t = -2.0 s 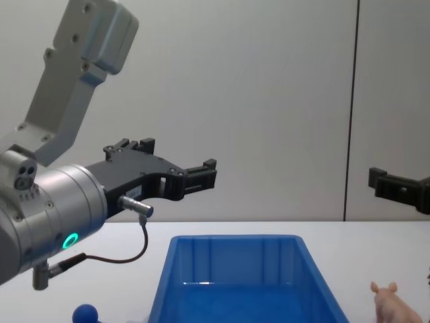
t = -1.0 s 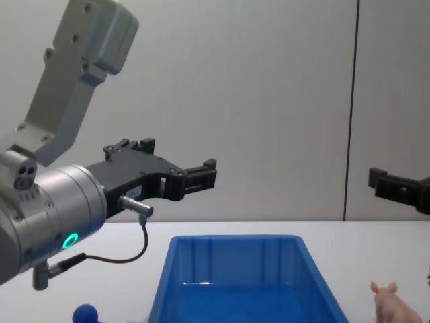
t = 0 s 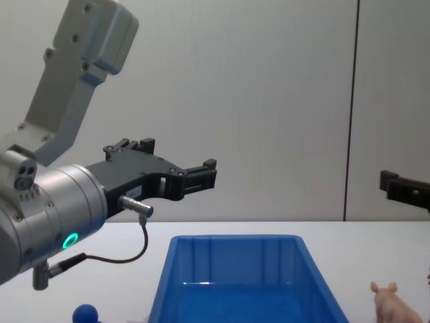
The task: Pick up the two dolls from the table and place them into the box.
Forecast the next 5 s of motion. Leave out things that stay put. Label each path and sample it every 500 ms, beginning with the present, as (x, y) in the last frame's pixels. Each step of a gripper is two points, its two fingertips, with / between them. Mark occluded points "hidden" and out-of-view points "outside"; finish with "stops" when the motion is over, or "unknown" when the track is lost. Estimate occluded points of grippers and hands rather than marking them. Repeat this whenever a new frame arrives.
brown toy lion: hidden hidden hidden hidden hidden hidden hidden (394, 210) (316, 194) (246, 306) (245, 310)
right gripper: (387, 178)/(429, 175) (418, 206)/(429, 201) outside outside outside outside outside (394, 229)/(415, 223) (316, 213)/(336, 207) (269, 223)/(310, 215) (282, 227)/(338, 217)

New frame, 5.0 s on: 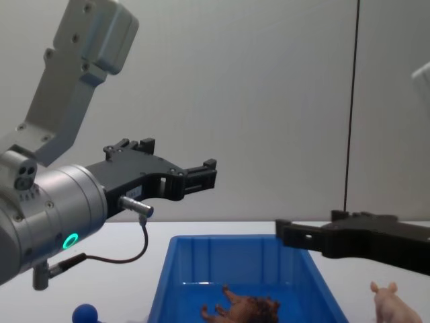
brown toy lion: (245, 310) (245, 310) (245, 310) (245, 310) (245, 310) (245, 310) (245, 310) (245, 310) (230, 314) stops
pink toy pig: (396, 310) (396, 310) (396, 310) (396, 310) (396, 310) (395, 284) (394, 258) (341, 217) (269, 287) (269, 291) (269, 291)
right gripper: (282, 227)/(338, 217) (330, 251)/(389, 241) (374, 279)/(429, 269) (375, 316)/(429, 304) (378, 322)/(419, 318) (381, 296)/(413, 291) (383, 270)/(407, 264) (331, 226)/(353, 220) (267, 220)/(307, 211) (263, 225)/(320, 213) (327, 224)/(389, 214)

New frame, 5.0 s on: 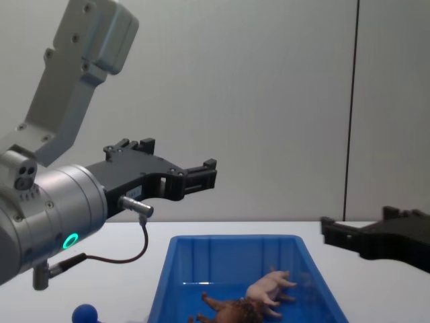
rounded blue toy: (87, 321) (87, 321) (87, 321) (87, 321) (86, 321) (85, 320) (83, 319) (86, 306) (111, 248) (155, 200) (209, 263)
left gripper: (148, 143)/(211, 165) (145, 146)/(207, 167) (130, 159)/(193, 178) (96, 197)/(159, 214) (73, 240)/(134, 257) (72, 262)/(119, 275) (72, 284)/(105, 294) (76, 290)/(99, 296) (98, 230)/(122, 236) (142, 180)/(165, 185) (204, 152)/(241, 162)
right gripper: (327, 224)/(389, 214) (357, 224)/(421, 214) (370, 224)/(429, 214) (374, 224)/(429, 214) stops

